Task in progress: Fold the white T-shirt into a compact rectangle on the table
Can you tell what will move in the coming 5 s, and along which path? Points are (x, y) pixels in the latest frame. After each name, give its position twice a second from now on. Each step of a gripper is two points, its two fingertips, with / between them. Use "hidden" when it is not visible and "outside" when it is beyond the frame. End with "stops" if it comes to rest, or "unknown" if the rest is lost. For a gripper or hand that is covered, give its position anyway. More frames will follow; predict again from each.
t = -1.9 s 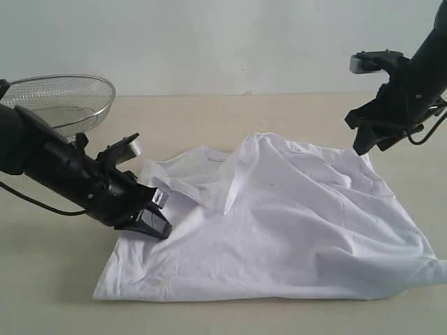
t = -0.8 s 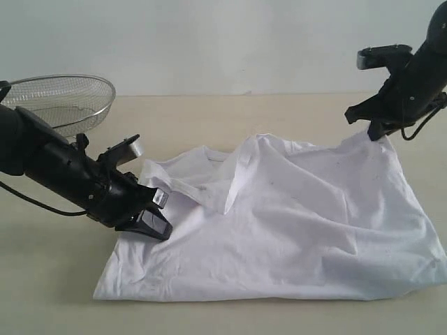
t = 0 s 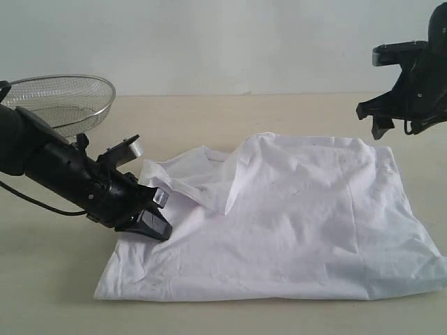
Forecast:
white T-shirt: (271, 224) (271, 224) (271, 224) (271, 224) (268, 222) (268, 222) (268, 222) (268, 222) (274, 221) (289, 219) (304, 215)
robot's left gripper: (170, 236)/(172, 236) (170, 236)/(172, 236) (156, 226)/(158, 227) (190, 211)/(192, 212) (162, 150)/(164, 150) (158, 146)/(160, 146) (169, 195)/(171, 195) (158, 216)/(159, 216) (158, 218)/(160, 217) (158, 218)/(160, 218) (179, 224)/(181, 224)
robot's right gripper: (376, 135)/(410, 131) (335, 172)/(335, 172) (325, 195)/(325, 195) (325, 196)/(325, 196) (325, 196)/(325, 196) (328, 194)/(328, 194) (443, 179)/(443, 179) (406, 193)/(433, 206) (372, 206)/(403, 227) (335, 226)/(339, 229) (399, 185)/(402, 186)

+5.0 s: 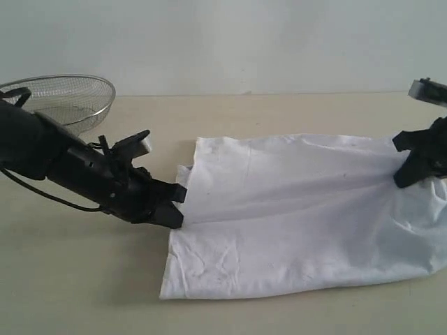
white T-shirt: (304, 215) (286, 219) (250, 223) (245, 224) (243, 225) (243, 224) stops
robot's left gripper: (179, 224)/(181, 224) (184, 223)/(186, 223) (184, 224)/(186, 224) (184, 225)/(186, 224) (185, 225)/(187, 225) (185, 225)/(187, 225) (197, 198)/(199, 198) (180, 160)/(182, 160) (150, 147)/(152, 147) (149, 151)/(151, 151) (153, 138)/(155, 139)
robot's right gripper: (399, 185)/(402, 186) (321, 194)/(325, 194) (247, 173)/(251, 173) (221, 209)/(225, 208) (207, 204)/(235, 200) (251, 147)/(266, 141) (355, 164)/(355, 164) (307, 202)/(307, 202) (282, 178)/(282, 178) (216, 162)/(216, 162) (254, 156)/(254, 156)

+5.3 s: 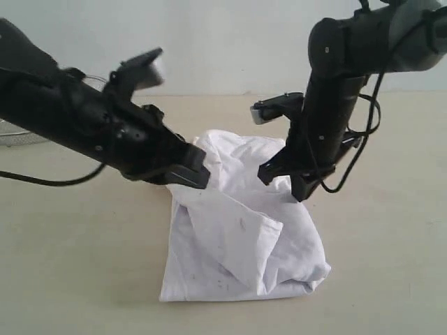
robot's left gripper: (206, 179)/(208, 180) (268, 163)/(270, 164) (322, 266)/(325, 267) (224, 240)/(227, 241) (109, 182)/(112, 183) (22, 175)/(26, 176) (153, 181)/(156, 181) (141, 180)/(144, 181) (59, 119)/(61, 121) (46, 82)/(49, 81) (128, 152)/(130, 151)
robot's right gripper: (297, 197)/(297, 197) (349, 223)/(349, 223) (384, 177)/(384, 177) (320, 191)/(320, 191) (255, 234)/(255, 234) (192, 286)/(192, 286) (282, 196)/(282, 196) (305, 199)/(305, 199) stops

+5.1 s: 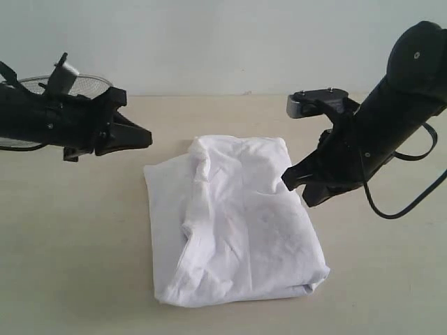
white T-shirt: (234, 223) (234, 223) (235, 223) (230, 224) (223, 224) (217, 225) (210, 223) (204, 218) (197, 213) stops
robot's left gripper: (148, 143)/(149, 141) (191, 173)/(203, 164) (206, 186)/(235, 169) (223, 180)/(225, 179) (197, 135)/(199, 134) (155, 176)/(157, 175) (145, 198)/(147, 197) (145, 189)/(147, 188) (148, 158)/(150, 157) (153, 160)/(155, 159) (152, 160)/(154, 159)
robot's right gripper: (306, 201)/(306, 201) (308, 210)/(308, 210) (310, 212)/(310, 212) (316, 216)/(316, 216) (321, 203)/(321, 203) (317, 201)/(317, 201) (281, 222)/(281, 222) (268, 246)/(268, 246) (266, 263)/(266, 263) (255, 242)/(255, 242) (243, 265)/(243, 265)

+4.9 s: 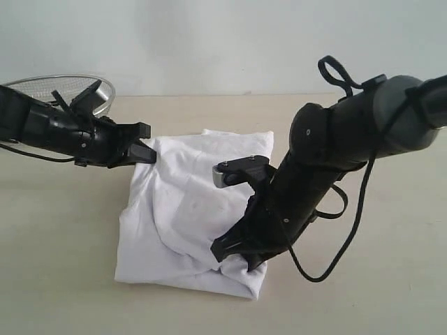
robot's left gripper: (153, 160)/(155, 159) (126, 163)/(156, 156) (116, 148)/(118, 148) (105, 266)/(125, 252) (135, 268)/(154, 252) (148, 263)/(149, 262) (124, 242)/(126, 240) (122, 247)/(128, 242) (150, 265)/(166, 249) (166, 249)/(167, 247) (157, 249)/(158, 248)
robot's right gripper: (244, 265)/(244, 265) (243, 265)/(243, 265) (245, 266)/(245, 266) (250, 266)/(250, 265) (250, 267)/(250, 267) (251, 268)/(251, 268) (252, 269)/(252, 269) (252, 269)/(252, 269) (252, 269)/(253, 269) (254, 269)/(254, 269) (248, 234)/(248, 234)

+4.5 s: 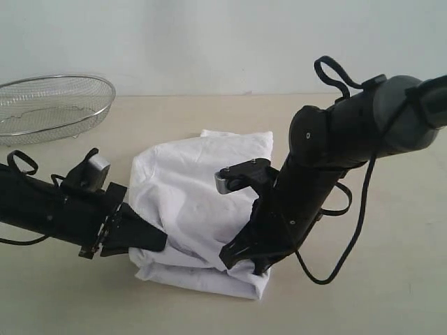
white T-shirt: (201, 214) (200, 215) (199, 215) (199, 215) (201, 215) (201, 215) (198, 215) (193, 216) (190, 217) stops
robot's left gripper: (166, 249)/(167, 247) (157, 249)/(158, 248) (133, 241)/(135, 240) (136, 267)/(157, 242) (167, 256)/(169, 253) (159, 249)/(160, 247) (140, 259)/(141, 258) (117, 263)/(118, 262) (104, 268)/(110, 262) (80, 268)/(100, 245) (137, 157)/(137, 155)
robot's right gripper: (254, 269)/(254, 269) (248, 234)/(248, 234) (250, 245)/(250, 245) (245, 209)/(245, 209) (259, 212)/(259, 212) (263, 242)/(263, 242) (261, 246)/(261, 246) (261, 245)/(261, 245) (261, 244)/(261, 244) (262, 244)/(262, 244) (261, 222)/(262, 222)

